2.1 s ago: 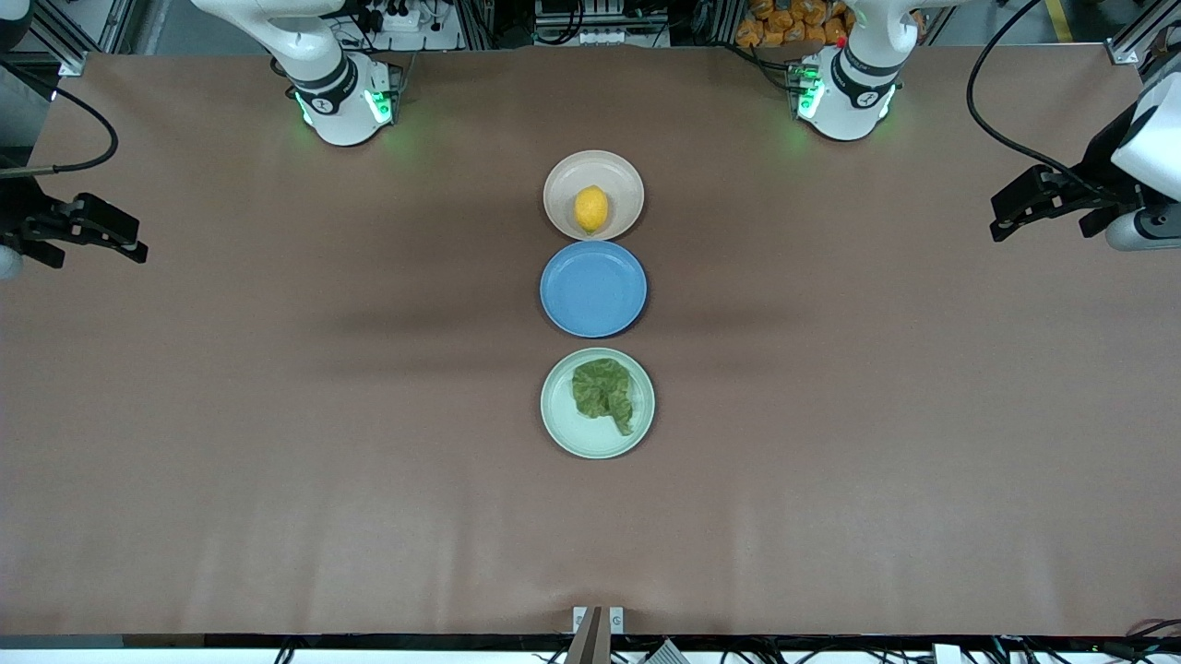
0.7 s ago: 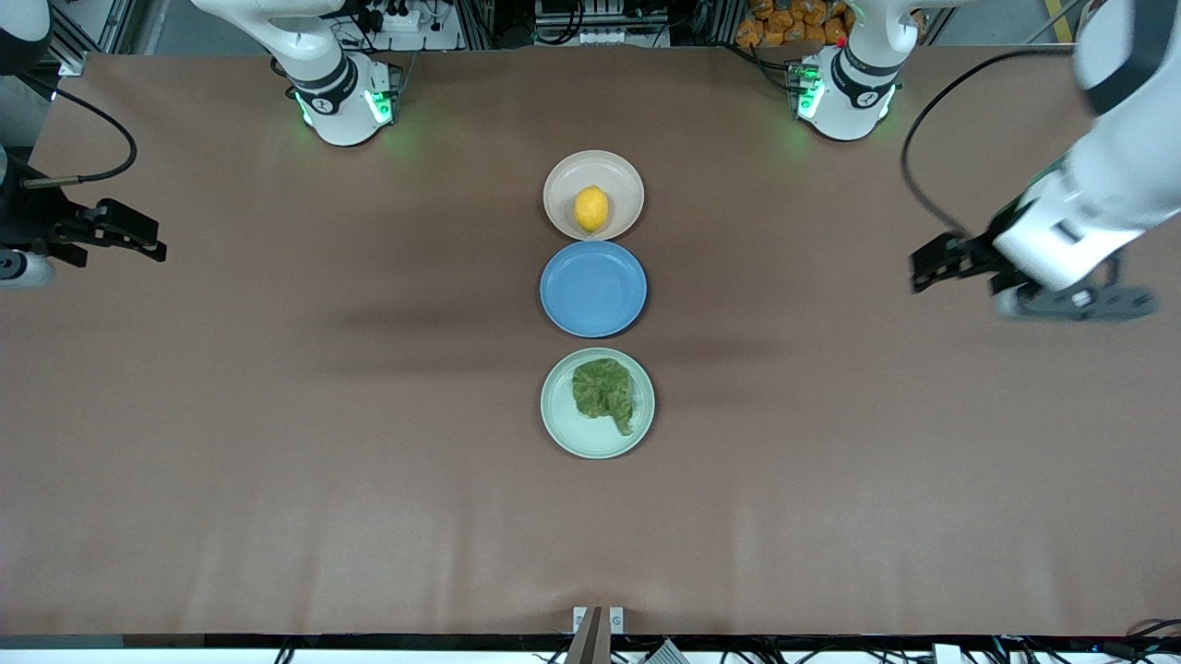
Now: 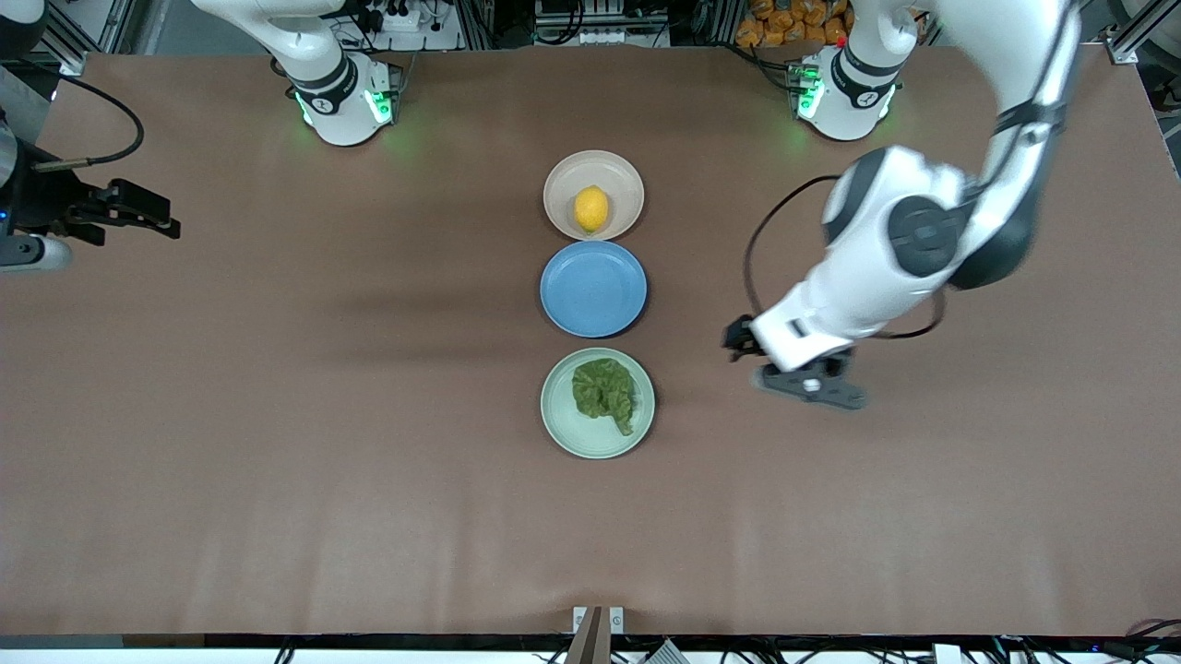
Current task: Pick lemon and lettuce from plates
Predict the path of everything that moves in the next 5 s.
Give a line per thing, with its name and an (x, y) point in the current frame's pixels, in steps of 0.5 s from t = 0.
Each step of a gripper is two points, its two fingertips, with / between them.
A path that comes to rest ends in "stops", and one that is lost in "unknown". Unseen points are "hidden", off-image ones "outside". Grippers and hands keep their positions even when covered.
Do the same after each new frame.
green lettuce leaf: (603, 393) (603, 393) (603, 393) (603, 393) (640, 398) (684, 405) (756, 406) (835, 405) (855, 413) stops
robot's left gripper: (737, 356)/(797, 371) (643, 371)/(694, 392) (597, 371)/(639, 392) (602, 381)/(637, 398) (612, 394)/(625, 400) (633, 406)/(634, 406) (760, 390)/(761, 390) (842, 404)/(843, 404) (857, 415)/(858, 415) (843, 426)/(876, 425) (871, 412)/(928, 411)
robot's right gripper: (108, 238)/(177, 231) (172, 235)/(235, 225) (247, 240)/(307, 228) (354, 263)/(409, 255) (441, 251)/(494, 250) (483, 249)/(533, 252) (490, 242)/(540, 245) (552, 207)/(599, 206) (575, 192)/(619, 193) (571, 198)/(614, 199) (580, 202)/(610, 205)

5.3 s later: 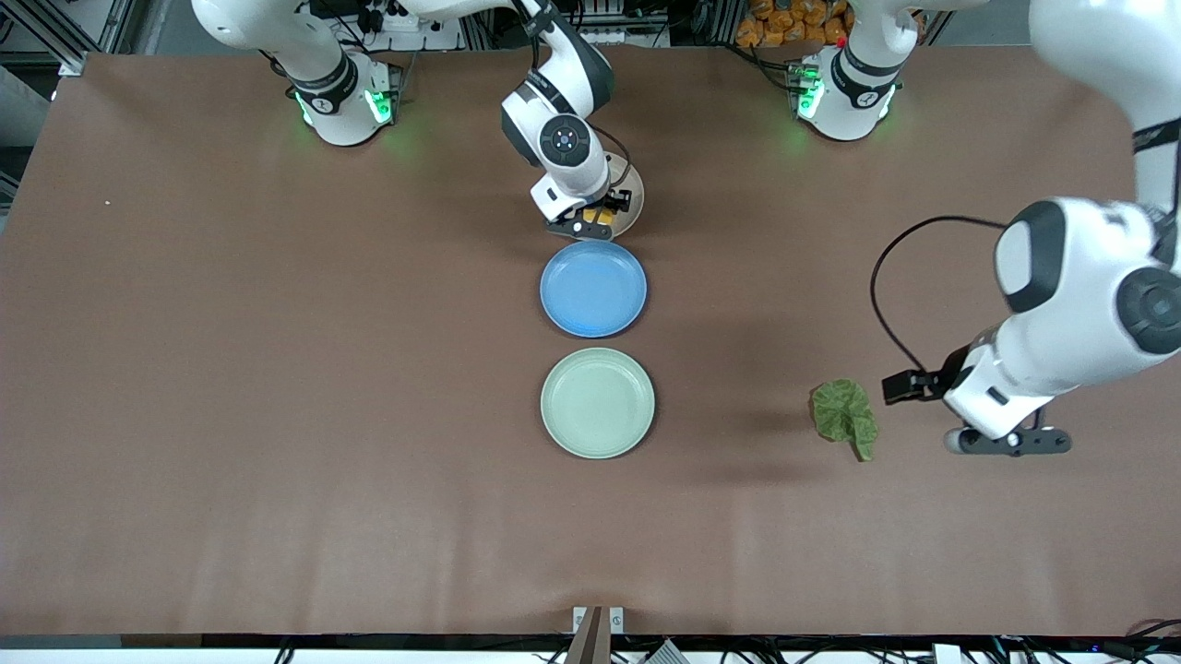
yellow lemon: (596, 210) (555, 246) (514, 283) (439, 326) (313, 380) (272, 415) (263, 439) (273, 444) stops
robot's left gripper: (891, 399)/(951, 399) (950, 349)/(1020, 348) (1019, 302)/(1102, 298) (1017, 258)/(1100, 255) (1035, 222)/(1115, 219) (1023, 209)/(1102, 207) (1006, 215)/(1084, 214) (1004, 208)/(1086, 208) (1014, 207)/(1097, 208) (1027, 201)/(1113, 201) (1028, 199)/(1114, 199)
robot's right gripper: (584, 203)/(614, 208) (566, 205)/(598, 211) (507, 260)/(542, 264) (431, 312)/(467, 312) (294, 374)/(330, 366) (257, 409)/(292, 397) (232, 435)/(283, 419) (234, 429)/(283, 415) (213, 431)/(264, 416) (156, 393)/(215, 379) (131, 323)/(194, 311)

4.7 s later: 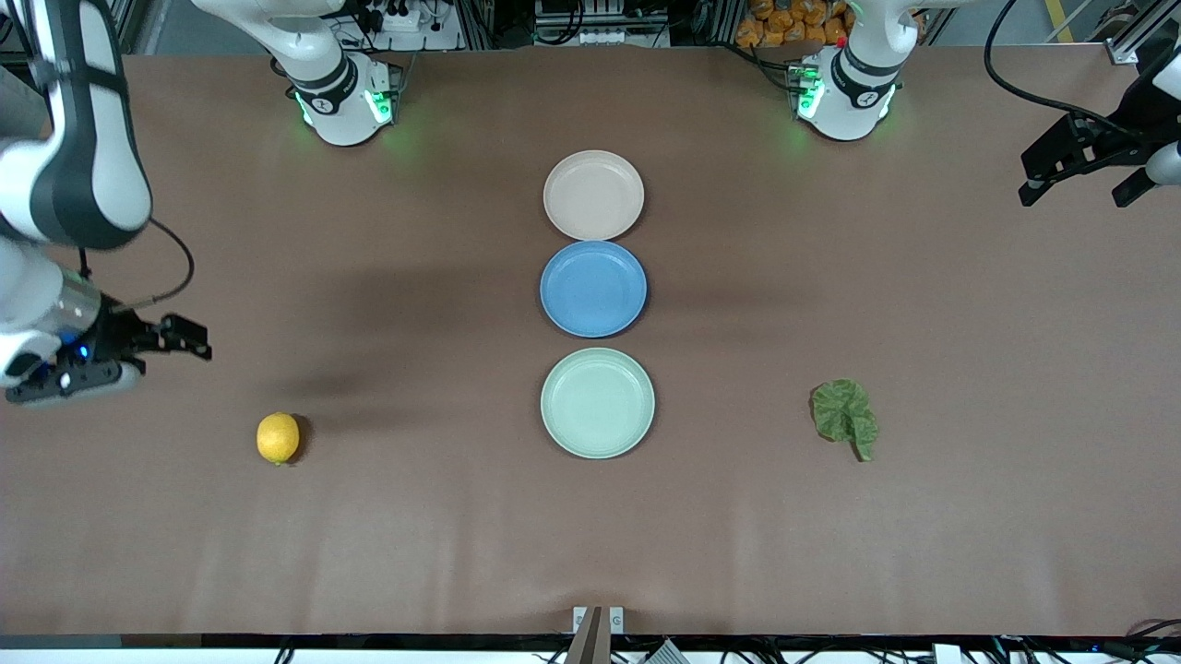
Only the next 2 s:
robot's right gripper: (146, 367)/(206, 353) (121, 315)/(187, 302) (56, 286)/(132, 273) (35, 267)/(113, 258) (31, 262)/(109, 255)

